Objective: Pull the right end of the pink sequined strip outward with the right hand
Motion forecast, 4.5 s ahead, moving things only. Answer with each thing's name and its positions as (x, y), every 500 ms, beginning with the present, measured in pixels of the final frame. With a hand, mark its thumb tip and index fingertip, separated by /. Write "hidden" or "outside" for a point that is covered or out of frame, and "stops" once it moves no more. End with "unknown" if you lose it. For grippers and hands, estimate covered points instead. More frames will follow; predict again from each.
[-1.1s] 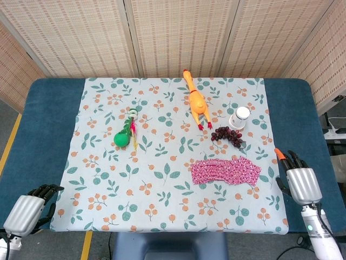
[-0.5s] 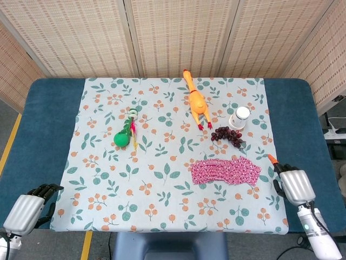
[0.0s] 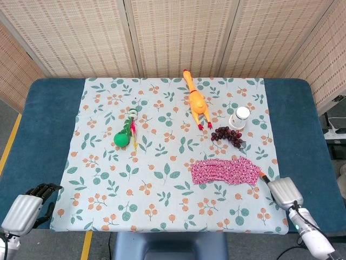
pink patterned card: (253, 175) (253, 175) (254, 175) (261, 182) (265, 190) stops
pink patterned card: (244, 167) (244, 167) (244, 167) (244, 167) (244, 167) (244, 167) (244, 167) (245, 167) (250, 165) (263, 168)
right robot hand: (269, 189)/(260, 172) (264, 190)/(254, 173) (262, 189)/(252, 172) (269, 196)/(261, 180) (274, 201)/(267, 188) (268, 194)/(260, 180) (260, 188)/(250, 170) (259, 185)/(248, 167) (262, 183)/(253, 165) (275, 185)/(268, 168)

